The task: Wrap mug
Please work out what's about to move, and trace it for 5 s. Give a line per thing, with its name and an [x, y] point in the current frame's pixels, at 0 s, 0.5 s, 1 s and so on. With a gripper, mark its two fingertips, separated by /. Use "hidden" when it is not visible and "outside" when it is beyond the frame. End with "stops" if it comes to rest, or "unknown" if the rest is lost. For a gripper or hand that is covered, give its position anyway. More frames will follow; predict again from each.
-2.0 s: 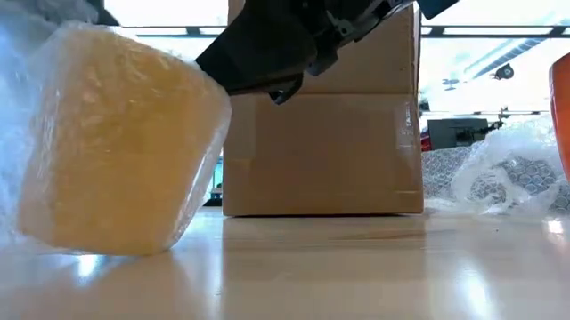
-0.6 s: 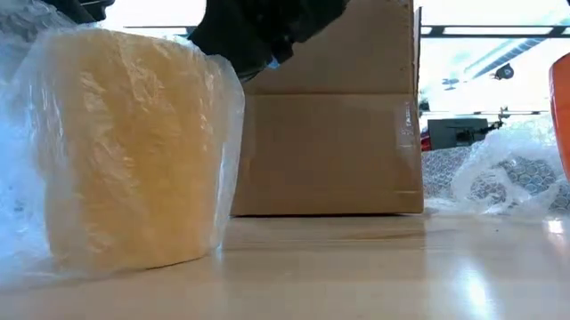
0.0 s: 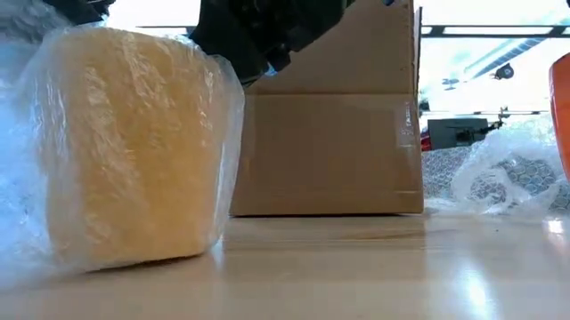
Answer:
yellow mug: [130, 147] [132, 148] [135, 148] [143, 147] [149, 147] [152, 148] [153, 148] [153, 148] [159, 148] [164, 148] [166, 148]
bubble wrap sheet: [102, 140] [103, 147] [105, 146] [111, 145] [116, 146] [117, 145] [118, 144] [118, 144] [123, 143] [129, 143] [132, 142]
left gripper: [100, 46]/[109, 46] [57, 44]/[69, 40] [68, 39]/[80, 36] [87, 34]/[98, 32] [85, 31]/[96, 29] outside outside [31, 36]/[45, 31] [61, 30]/[72, 29] [91, 24]/[100, 27] [104, 23]/[113, 28]
right gripper: [165, 80]/[187, 98] [166, 80]/[188, 98] [168, 80]/[190, 98] [169, 36]/[186, 39] [182, 62]/[212, 91] [179, 70]/[214, 101] [177, 71]/[214, 102] [176, 71]/[214, 102] [186, 73]/[219, 100] [196, 75]/[225, 99] [199, 66]/[223, 84]

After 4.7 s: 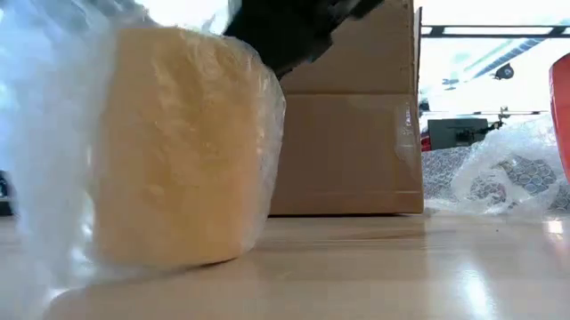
yellow mug: [167, 148] [165, 148] [164, 149] [164, 150] [165, 150] [170, 150] [176, 151] [182, 151] stops
bubble wrap sheet: [131, 142] [133, 142] [136, 142] [140, 142] [144, 142] [165, 142] [173, 142] [181, 142] [176, 149] stops
left gripper: [102, 22]/[111, 27] [104, 24]/[113, 29] [106, 26]/[115, 31] [101, 37]/[95, 52] [93, 50]/[69, 78] [127, 59]/[81, 102] [159, 63]/[105, 102] [191, 67]/[129, 102] [174, 62]/[107, 102] [111, 89]/[71, 116] [162, 76]/[109, 109]
right gripper: [200, 76]/[227, 98] [198, 59]/[221, 76] [195, 43]/[215, 53] [198, 49]/[221, 62] [202, 60]/[230, 79] [208, 67]/[239, 85] [200, 53]/[231, 67] [191, 40]/[223, 49] [205, 76]/[240, 89] [205, 76]/[240, 89] [211, 76]/[244, 86]

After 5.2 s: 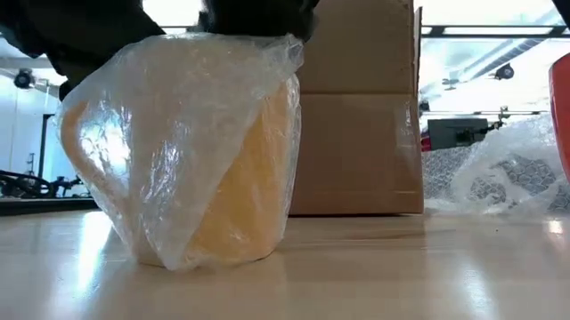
bubble wrap sheet: [181, 148] [181, 148] [180, 146] [182, 142] [183, 138] [172, 138] stops
left gripper: [183, 71]/[125, 107] [183, 71]/[125, 107] [178, 70]/[123, 107] [167, 68]/[119, 109] [156, 67]/[116, 111] [111, 62]/[82, 101] [82, 48]/[62, 68] [79, 43]/[62, 54] [116, 52]/[95, 68] [153, 60]/[127, 82] [160, 62]/[134, 84]
right gripper: [214, 76]/[245, 84] [212, 66]/[243, 75] [209, 61]/[240, 70] [207, 57]/[240, 68] [205, 53]/[240, 67] [196, 58]/[232, 71] [196, 58]/[232, 71] [199, 55]/[234, 68] [208, 48]/[241, 62] [216, 41]/[248, 55] [214, 26]/[245, 39]

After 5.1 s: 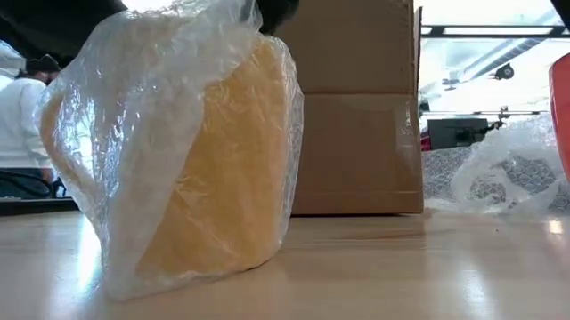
yellow mug: [176, 148] [176, 146] [176, 146] [173, 146] [176, 146] [178, 147] [183, 149] [184, 149] [183, 149] [186, 150] [194, 150]
bubble wrap sheet: [174, 142] [172, 142] [170, 142] [168, 142] [173, 142] [176, 142] [182, 144] [183, 144] [184, 145] [187, 145] [193, 145]
left gripper: [160, 62]/[134, 84] [157, 59]/[130, 84] [156, 58]/[129, 84] [152, 58]/[115, 92] [169, 58]/[118, 97] [175, 58]/[121, 98] [181, 62]/[128, 102] [183, 62]/[129, 102] [183, 62]/[129, 102] [186, 64]/[132, 104] [192, 65]/[138, 105]
right gripper: [214, 27]/[245, 40] [206, 34]/[238, 47] [216, 36]/[247, 49] [218, 39]/[249, 52] [222, 19]/[253, 28] [222, 16]/[254, 25] [219, 32]/[254, 41] [211, 25]/[247, 30] [213, 40]/[248, 44] [243, 22]/[272, 27] [256, 9]/[281, 14]

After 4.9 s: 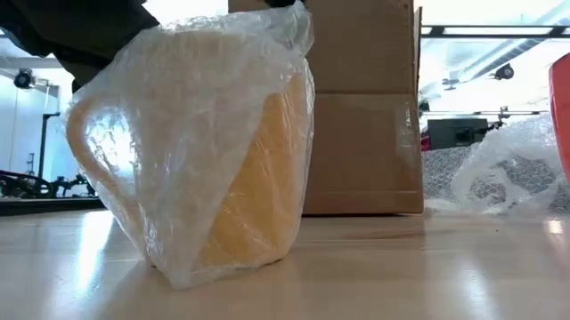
yellow mug: [192, 150] [200, 148] [203, 148] [206, 148] [208, 148] [208, 148] [208, 148] [208, 148] [211, 148] [216, 148] [254, 31]
bubble wrap sheet: [191, 145] [199, 146] [203, 147] [207, 147] [208, 147] [208, 149] [209, 149] [210, 149] [212, 150] [214, 153] [253, 31]
left gripper: [191, 65]/[137, 105] [196, 65]/[142, 107] [199, 66]/[145, 108] [202, 67]/[148, 109] [202, 67]/[148, 109] [202, 67]/[148, 109] [202, 67]/[148, 109] [202, 67]/[148, 109] [205, 63]/[142, 108] [209, 58]/[134, 107] [109, 10]/[82, 25]
right gripper: [267, 3]/[289, 7] [209, 36]/[245, 40] [207, 43]/[245, 50] [204, 46]/[244, 54] [203, 41]/[243, 47] [214, 62]/[254, 76] outside outside outside [219, 116]/[209, 76] [244, 19]/[235, 13]

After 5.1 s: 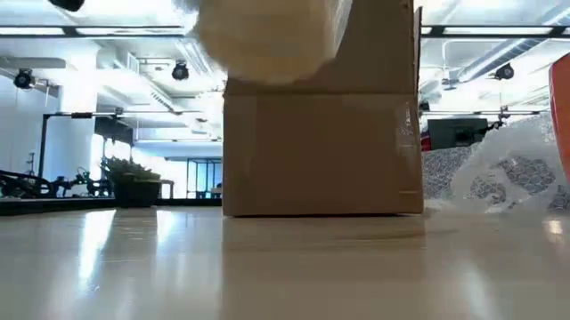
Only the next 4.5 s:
left gripper: [89, 0]/[71, 9] [88, 0]/[66, 21] [109, 0]/[72, 35] [144, 2]/[75, 39] [164, 3]/[77, 42] [163, 3]/[77, 42] [162, 3]/[77, 43] [174, 11]/[87, 49] [224, 48]/[135, 74] [242, 53]/[151, 83]

